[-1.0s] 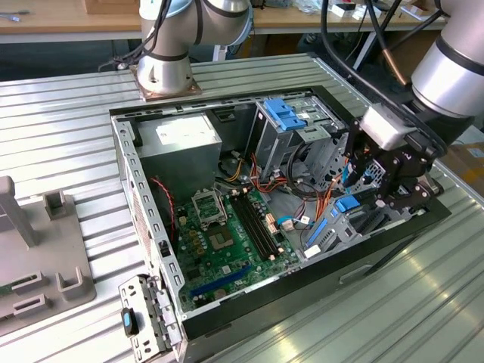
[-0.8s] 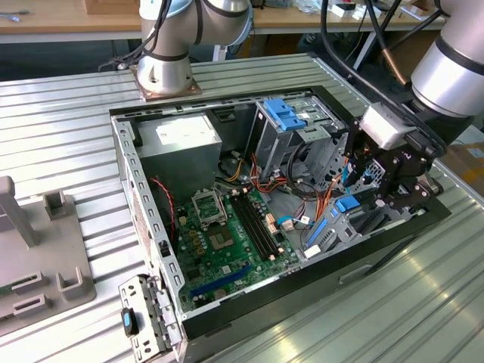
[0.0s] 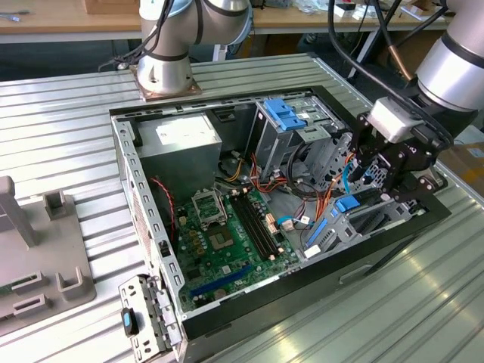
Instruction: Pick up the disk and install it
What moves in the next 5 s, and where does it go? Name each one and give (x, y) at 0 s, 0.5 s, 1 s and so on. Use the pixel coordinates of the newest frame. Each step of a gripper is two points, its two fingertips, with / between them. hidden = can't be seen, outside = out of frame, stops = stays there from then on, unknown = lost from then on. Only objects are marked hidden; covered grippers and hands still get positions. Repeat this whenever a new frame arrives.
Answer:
gripper: (358, 180)/(376, 201) (361, 178)/(379, 198) (363, 177)/(381, 197) (364, 177)/(382, 197) (364, 177)/(382, 197) (364, 177)/(382, 197) (370, 174)/(388, 194) (377, 170)/(395, 189) (380, 168)/(398, 186) stops

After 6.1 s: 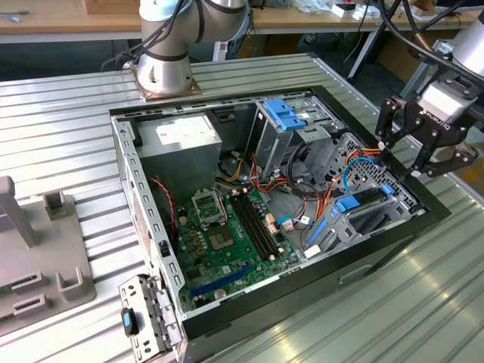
gripper: (382, 162)/(403, 179) (382, 162)/(404, 178) (381, 162)/(404, 177) (381, 162)/(405, 176) (384, 159)/(408, 172) (387, 159)/(411, 170) (388, 158)/(413, 169) (388, 160)/(412, 169) stops

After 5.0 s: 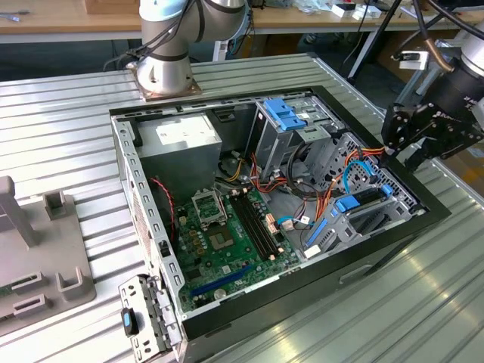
gripper: (387, 161)/(411, 166) (388, 161)/(411, 164) (385, 156)/(407, 158) (388, 155)/(409, 157) (389, 155)/(411, 157) (389, 155)/(411, 158) (387, 153)/(409, 157) (382, 151)/(404, 155) (383, 151)/(402, 154) (386, 152)/(397, 154) (387, 152)/(398, 154)

